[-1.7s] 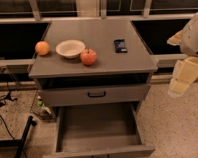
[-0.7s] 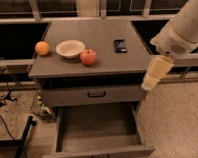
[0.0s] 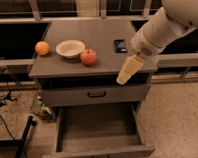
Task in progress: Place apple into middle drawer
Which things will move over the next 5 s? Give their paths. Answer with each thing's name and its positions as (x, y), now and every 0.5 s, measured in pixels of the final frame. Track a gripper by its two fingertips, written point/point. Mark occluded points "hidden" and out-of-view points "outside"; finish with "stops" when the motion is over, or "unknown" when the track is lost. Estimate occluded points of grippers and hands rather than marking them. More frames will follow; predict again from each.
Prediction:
robot gripper with yellow fingers: (120, 82)/(131, 42) (113, 79)/(124, 43) (106, 76)/(118, 43) (100, 73)/(112, 44) (93, 71)/(106, 44) (87, 69)/(98, 45) (84, 69)/(94, 46) (81, 71)/(91, 48) (80, 71)/(90, 49) (80, 70)/(88, 51) (80, 67)/(86, 54)

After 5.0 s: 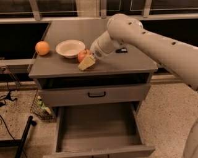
red apple: (86, 58) (86, 58) (86, 57) (89, 50) (93, 48) (95, 51) (97, 63) (101, 77) (101, 93) (103, 99) (103, 104)
robot gripper with yellow fingers: (80, 67)/(86, 54) (81, 67)/(86, 55) (82, 66)/(87, 54) (84, 60)/(89, 46) (88, 59)/(93, 44) (91, 62)/(95, 47) (93, 74)/(97, 58) (96, 89)/(100, 71) (96, 105)/(101, 86) (97, 110)/(101, 92) (98, 114)/(102, 97)

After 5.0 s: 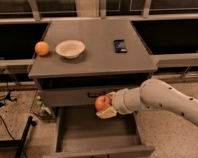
red apple: (103, 104) (103, 111) (101, 117) (101, 120) (100, 123) (99, 126) (98, 129) (97, 130) (96, 131) stops
robot gripper with yellow fingers: (98, 114)/(102, 97) (97, 121)/(101, 104) (96, 127)/(100, 111) (96, 129)/(100, 113) (95, 132)/(99, 117) (95, 134)/(98, 120) (94, 137)/(97, 124) (93, 138)/(96, 125) (93, 139)/(96, 125) stops

